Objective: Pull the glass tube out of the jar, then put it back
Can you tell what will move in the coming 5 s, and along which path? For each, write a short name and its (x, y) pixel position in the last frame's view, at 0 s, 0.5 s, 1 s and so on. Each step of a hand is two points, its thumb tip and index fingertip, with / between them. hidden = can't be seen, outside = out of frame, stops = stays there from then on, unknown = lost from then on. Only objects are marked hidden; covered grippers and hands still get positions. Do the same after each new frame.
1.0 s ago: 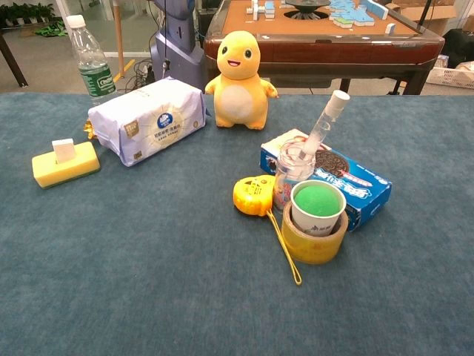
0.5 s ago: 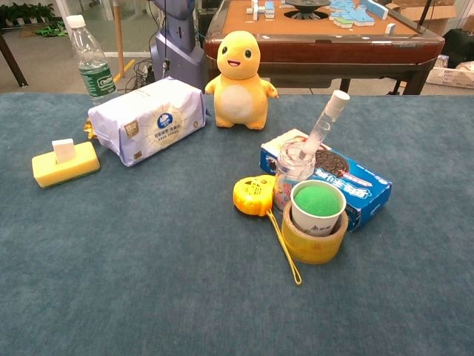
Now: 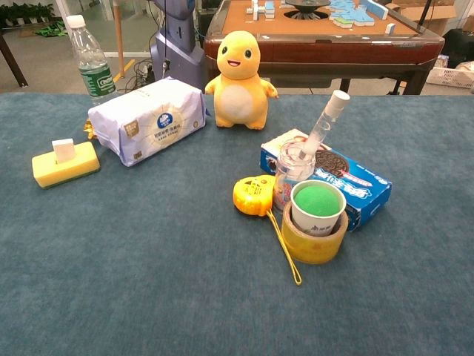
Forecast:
glass tube with white cap: (312, 147) (312, 147) (312, 147) (312, 147) (312, 146) (313, 134) (335, 89) (398, 66) (417, 68) (437, 77) (434, 83)
five-fingered robot hand: outside (392, 143)/(380, 118) (348, 146)/(339, 130) (322, 147)/(315, 133) (312, 149)/(306, 137) (311, 139)/(306, 130) (335, 94)/(328, 92) (400, 65)/(392, 65) (419, 67)/(410, 68) (439, 80)/(431, 79) (439, 80)/(430, 80)

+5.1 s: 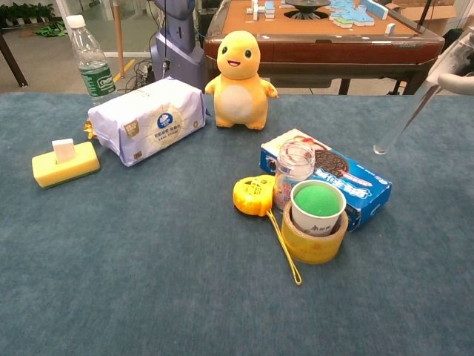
glass tube with white cap: (433, 85) (441, 87) (442, 86) (431, 92) (441, 88) (436, 91) (442, 80) (395, 71) (341, 82) (323, 96) (312, 130)
five-fingered robot hand: (438, 79)/(429, 80) (444, 87)/(435, 87) (449, 84)/(440, 84) (439, 87)/(429, 87) (447, 86)/(437, 86) (444, 87)/(433, 89) (445, 83)/(435, 82) (402, 67)/(390, 71) (349, 73)/(341, 76) (325, 97)/(318, 98) (314, 131)/(307, 125)

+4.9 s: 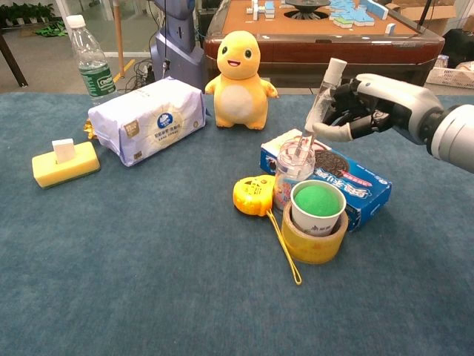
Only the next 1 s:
glass tube with white cap: (313, 125) (310, 148) (310, 148)
five-fingered robot hand: (313, 128)/(307, 127) (315, 145)/(308, 116) (431, 116)/(424, 77)

